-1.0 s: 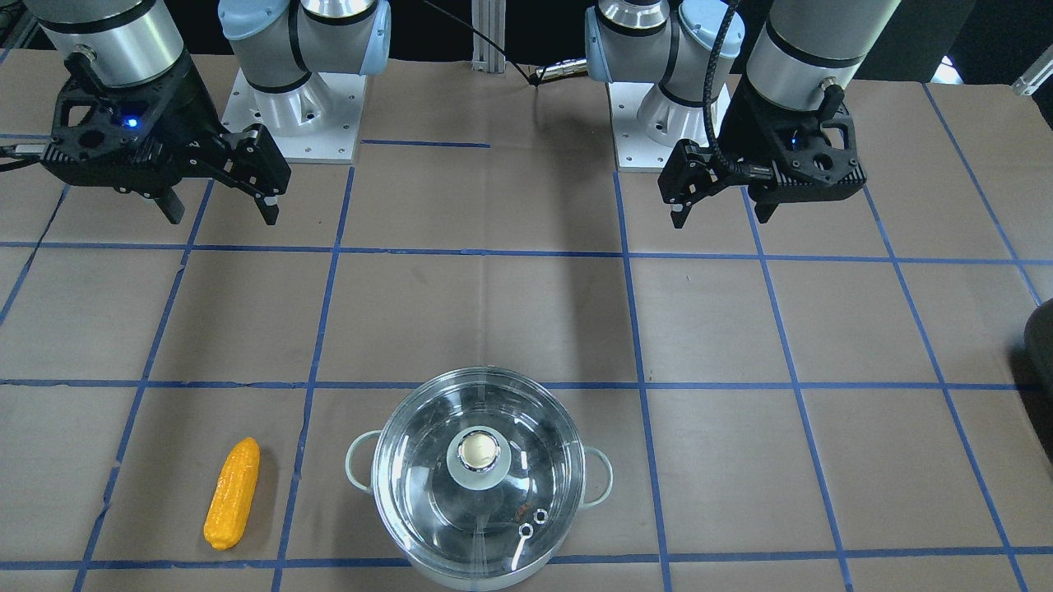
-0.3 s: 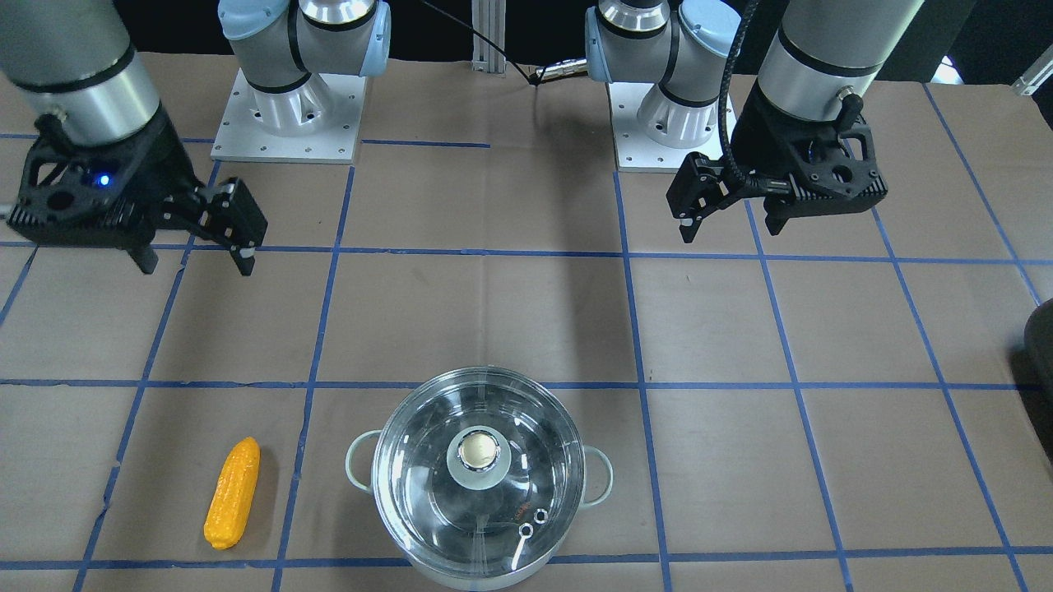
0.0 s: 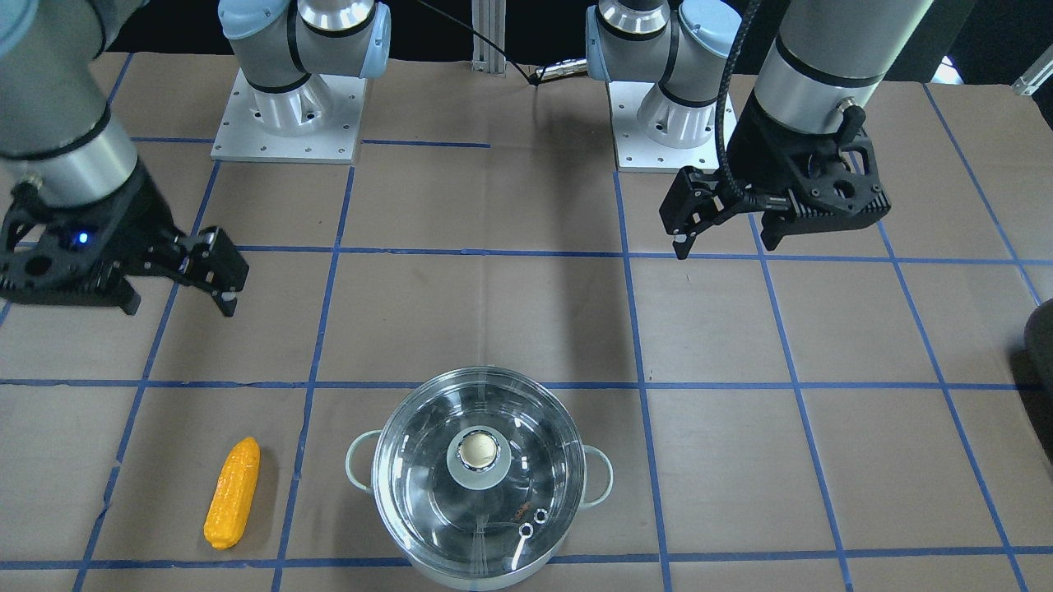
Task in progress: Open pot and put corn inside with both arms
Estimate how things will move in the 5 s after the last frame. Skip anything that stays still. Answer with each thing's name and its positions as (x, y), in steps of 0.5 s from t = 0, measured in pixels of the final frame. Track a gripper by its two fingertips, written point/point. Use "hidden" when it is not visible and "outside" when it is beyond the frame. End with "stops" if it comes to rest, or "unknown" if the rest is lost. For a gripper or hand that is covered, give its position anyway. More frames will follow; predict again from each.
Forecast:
yellow corn cob: (232, 493) (232, 493) (232, 493) (231, 476) (227, 430) (223, 383) (258, 374) (344, 414) (430, 454) (472, 474) (472, 474)
glass pot lid: (479, 472) (479, 472) (479, 472) (496, 472) (542, 470) (588, 469) (634, 473) (679, 483) (725, 493) (747, 498) (747, 498)
robot's left gripper: (732, 279)/(648, 286) (594, 418)/(505, 421) (518, 456)/(435, 457) (512, 451)/(434, 452) (507, 451)/(441, 452) (521, 450)/(476, 451) (738, 454)/(694, 458) (816, 483)/(781, 488) (788, 490)/(757, 495) (782, 483)/(747, 488) (826, 386)/(758, 394)
robot's right gripper: (217, 360)/(130, 358) (218, 483)/(146, 482) (248, 505)/(187, 505) (247, 502)/(221, 502) (211, 457)/(181, 457) (210, 366)/(174, 365) (301, 393)/(266, 393) (474, 461)/(442, 460) (496, 482)/(467, 482) (491, 482)/(459, 482) (492, 406)/(414, 407)

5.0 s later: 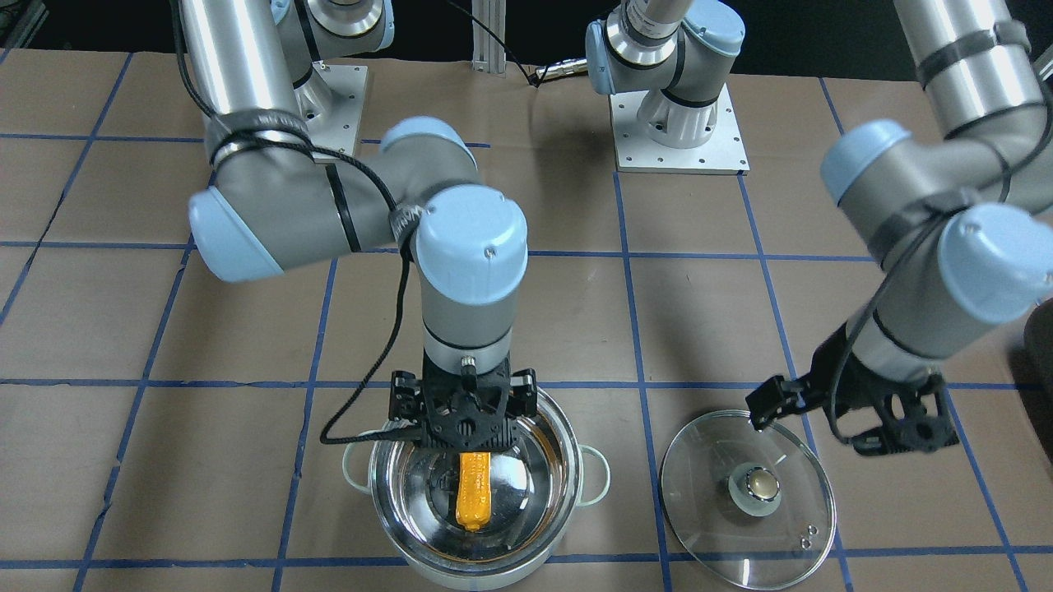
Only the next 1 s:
robot's left gripper: (825, 394)/(757, 402) (806, 263)/(728, 265) (766, 237)/(685, 233)
robot's right gripper: (495, 413)/(417, 414) (387, 268)/(302, 264) (335, 206)/(252, 200)

